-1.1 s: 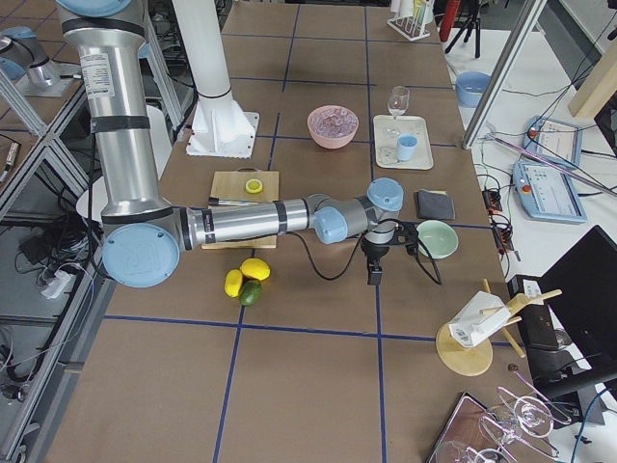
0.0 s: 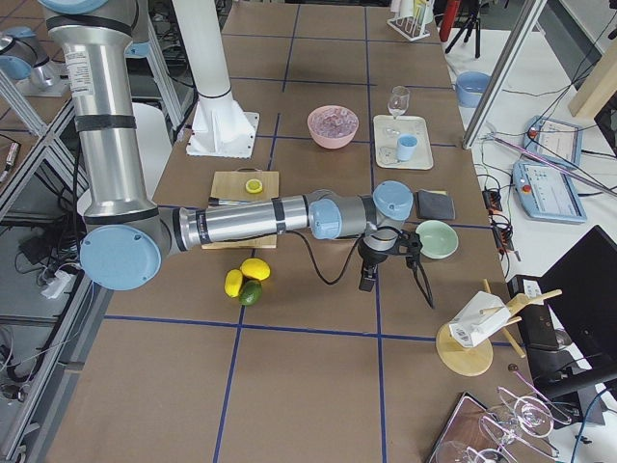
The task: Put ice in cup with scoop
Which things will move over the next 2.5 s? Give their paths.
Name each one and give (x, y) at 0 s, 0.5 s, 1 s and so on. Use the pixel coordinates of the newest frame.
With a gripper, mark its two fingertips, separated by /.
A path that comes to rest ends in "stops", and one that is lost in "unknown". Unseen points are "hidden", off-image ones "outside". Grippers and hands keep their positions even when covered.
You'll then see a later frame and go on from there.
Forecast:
robot's right gripper: (365, 260)/(362, 288) (347, 278)/(348, 308) (346, 285)/(344, 316) (347, 285)/(345, 316) (349, 282)/(349, 313) (353, 279)/(352, 310)

